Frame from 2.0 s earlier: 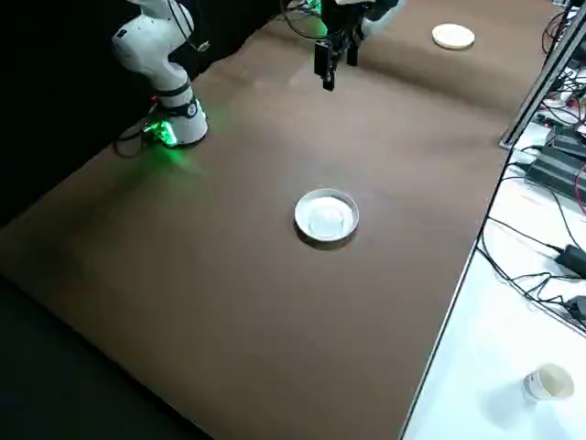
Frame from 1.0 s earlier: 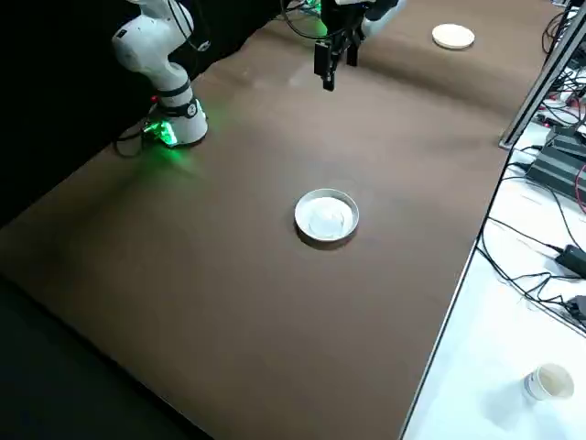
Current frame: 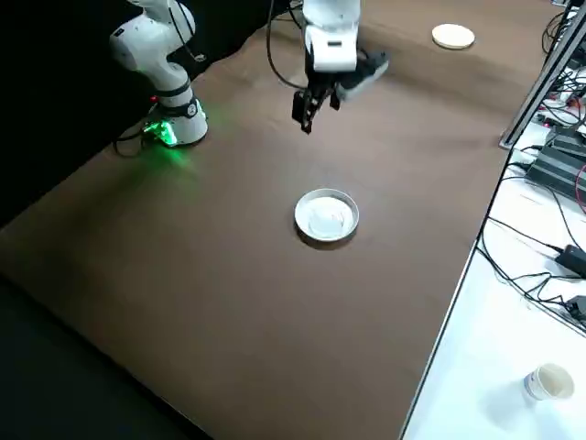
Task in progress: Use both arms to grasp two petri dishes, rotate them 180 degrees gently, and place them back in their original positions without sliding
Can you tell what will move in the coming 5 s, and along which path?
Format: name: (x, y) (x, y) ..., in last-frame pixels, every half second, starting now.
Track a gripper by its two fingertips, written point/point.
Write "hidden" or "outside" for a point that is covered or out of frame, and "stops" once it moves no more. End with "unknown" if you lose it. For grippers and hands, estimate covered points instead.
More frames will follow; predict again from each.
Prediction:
clear petri dish: (454, 37) (454, 37) (454, 37) (454, 37) (454, 37) (454, 37) (454, 37) (454, 37) (456, 34) (459, 30) (462, 28)
robot's left gripper: outside outside (471, 11)/(493, 14) (466, 26)/(479, 29) (464, 32)/(475, 34) (461, 35)/(471, 38) (460, 37)/(468, 39) (461, 39)/(466, 40) (464, 39)/(465, 39) (469, 33)/(469, 33) (473, 25)/(474, 25)
robot's right gripper: (307, 134)/(332, 113) (304, 167)/(332, 148) (317, 174)/(350, 166) (326, 186)/(360, 190) (329, 212)/(360, 223) (324, 211)/(352, 226) (326, 211)/(344, 223) (330, 215)/(345, 224) (329, 219)/(343, 229) stops

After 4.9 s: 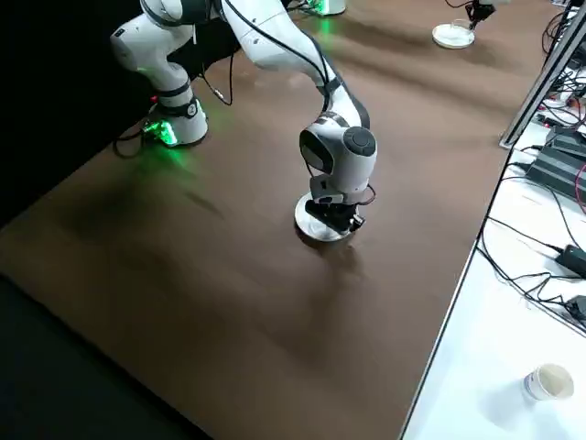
clear petri dish: (328, 221) (328, 219) (328, 218) (328, 215) (329, 202) (330, 189) (331, 177) (332, 176) (333, 176) (336, 175) (340, 175)
robot's left gripper: (472, 27)/(473, 27) (474, 25)/(475, 25) (471, 23)/(472, 23) (469, 23)/(469, 22) (469, 27)/(468, 26) (466, 31)/(465, 31) (455, 28)/(455, 28) (448, 32)/(447, 31) (444, 33)/(444, 33) (450, 34)/(439, 31) (460, 29)/(442, 24)
robot's right gripper: (329, 222)/(342, 230) (330, 223)/(341, 230) (331, 223)/(342, 230) (340, 221)/(343, 223) (351, 209)/(352, 210) (356, 186)/(357, 186) (349, 178)/(350, 178) (349, 176)/(350, 175) (350, 167)/(351, 167) stops

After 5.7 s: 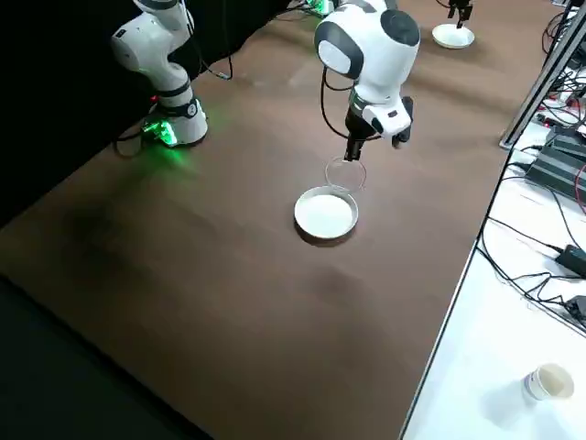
clear petri dish: (346, 174) (351, 177) (354, 184) (351, 194) (343, 204) (335, 214) (332, 219) stops
robot's left gripper: (459, 25)/(452, 16) (474, 11)/(473, 2) outside outside outside outside outside outside outside stops
robot's right gripper: (347, 159)/(347, 158) (345, 161)/(344, 160) (345, 167)/(344, 167) (332, 186)/(331, 185) (325, 198)/(324, 197) (321, 205)/(321, 204) (322, 208)/(315, 203) (341, 203)/(317, 183) (375, 173)/(357, 146) (377, 155)/(382, 127) (358, 92)/(382, 71)

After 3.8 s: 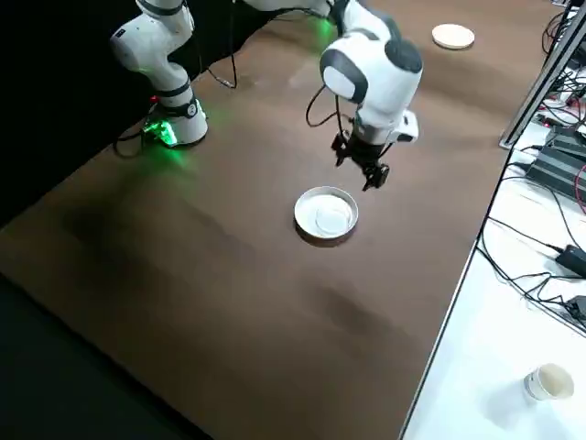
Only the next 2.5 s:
robot's right gripper: (369, 182)/(345, 159) (379, 162)/(374, 133) (368, 122)/(387, 99) (332, 66)/(360, 45) (327, 70)/(351, 49) (326, 72)/(349, 52)

